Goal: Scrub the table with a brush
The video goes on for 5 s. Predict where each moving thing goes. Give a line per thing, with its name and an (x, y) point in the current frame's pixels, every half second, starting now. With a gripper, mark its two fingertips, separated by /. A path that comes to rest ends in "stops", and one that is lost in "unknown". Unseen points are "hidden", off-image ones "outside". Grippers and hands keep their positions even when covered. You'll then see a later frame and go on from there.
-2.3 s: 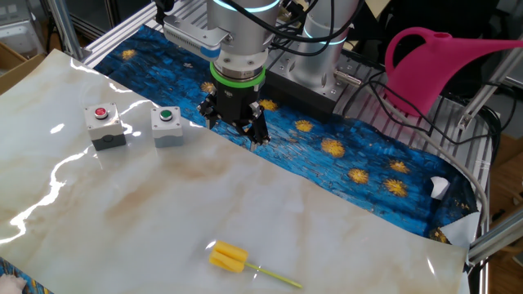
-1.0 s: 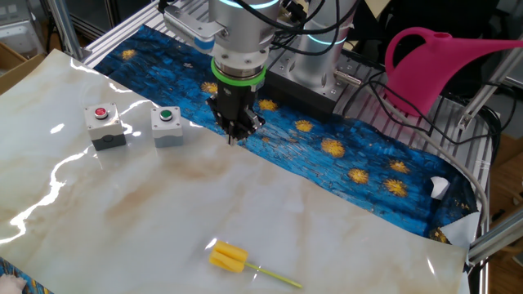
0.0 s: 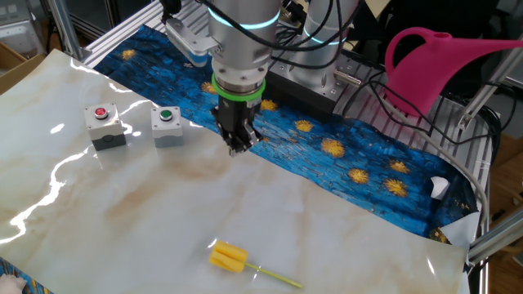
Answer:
gripper: (235, 154)/(235, 154) (240, 165)/(240, 165) (247, 174)/(247, 174) (255, 184)/(255, 184) (258, 191)/(258, 191) stops

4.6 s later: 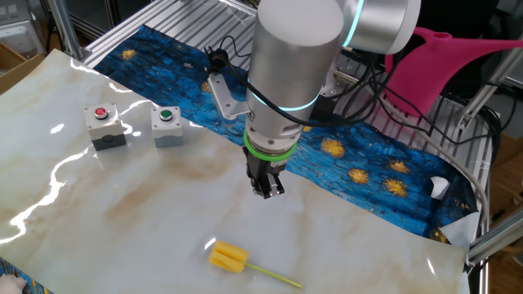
gripper: (259, 191)/(259, 191) (262, 195)/(262, 195) (272, 209)/(270, 201) (278, 225)/(278, 216) (279, 238)/(280, 230) (276, 254)/(278, 241) (271, 267)/(275, 248) (269, 269)/(273, 251) (269, 270)/(273, 252) (271, 262)/(271, 257) (271, 260)/(271, 260)

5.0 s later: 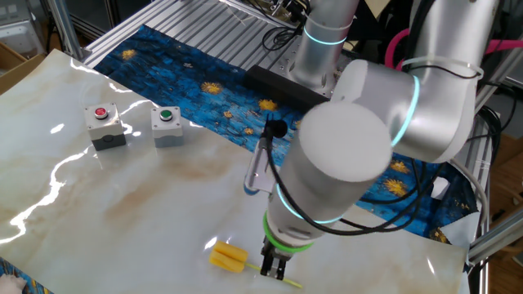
gripper: (271, 260)/(271, 260) (272, 259)/(272, 259) (272, 261)/(272, 261) (272, 268)/(274, 262) (268, 281)/(278, 255) (268, 286)/(278, 260) (268, 287)/(278, 261) (268, 287)/(277, 261) (267, 287)/(276, 261) (269, 282)/(274, 266) (271, 275)/(272, 273)

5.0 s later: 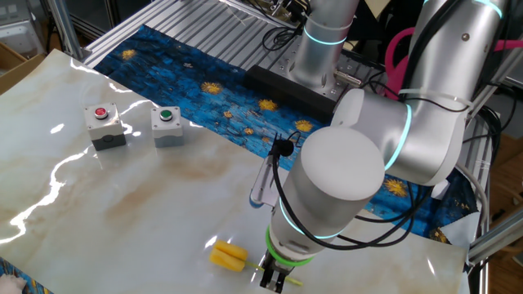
yellow sponge brush with green handle: (249, 264) (249, 263) (250, 252) (247, 245) (239, 243) (232, 240) (227, 236) stops
gripper: (271, 275)/(272, 273) (271, 272)/(272, 270) (272, 260)/(273, 259) (269, 253)/(270, 251) (264, 243)/(263, 241) (257, 231)/(256, 229) (250, 221)/(249, 220) stops

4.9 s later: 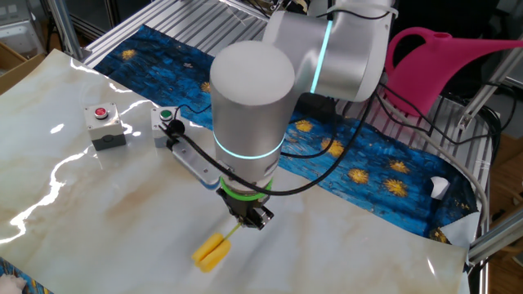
yellow sponge brush with green handle: (226, 236) (227, 234) (219, 215) (209, 204) (206, 200) (204, 200) (206, 204) (208, 206) (218, 211) (233, 216) (248, 220)
gripper: (246, 223)/(245, 222) (245, 221)/(244, 220) (233, 201)/(232, 200) (222, 188)/(220, 187) (218, 185)/(217, 184) (218, 187)/(217, 186) (219, 190)/(218, 189) (222, 193)/(221, 192) (234, 199)/(232, 199) (249, 204)/(247, 203) (264, 209)/(263, 208)

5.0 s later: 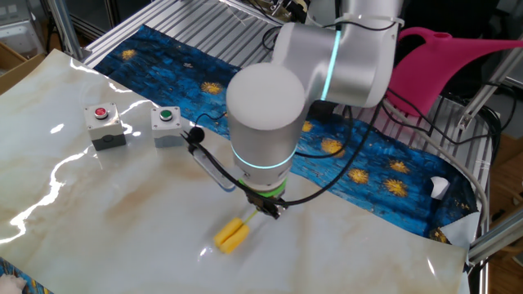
yellow sponge brush with green handle: (248, 220) (255, 226) (251, 227) (248, 229) (237, 224) (226, 220) (217, 217) (216, 228) (215, 234) stops
gripper: (264, 209)/(263, 208) (274, 216)/(273, 215) (274, 223)/(273, 221) (272, 225)/(271, 224) (267, 226)/(267, 225) (254, 228)/(255, 226) (236, 232)/(237, 230) (235, 234)/(238, 229) (235, 234)/(240, 217) (239, 218)/(238, 212) (239, 197)/(239, 197)

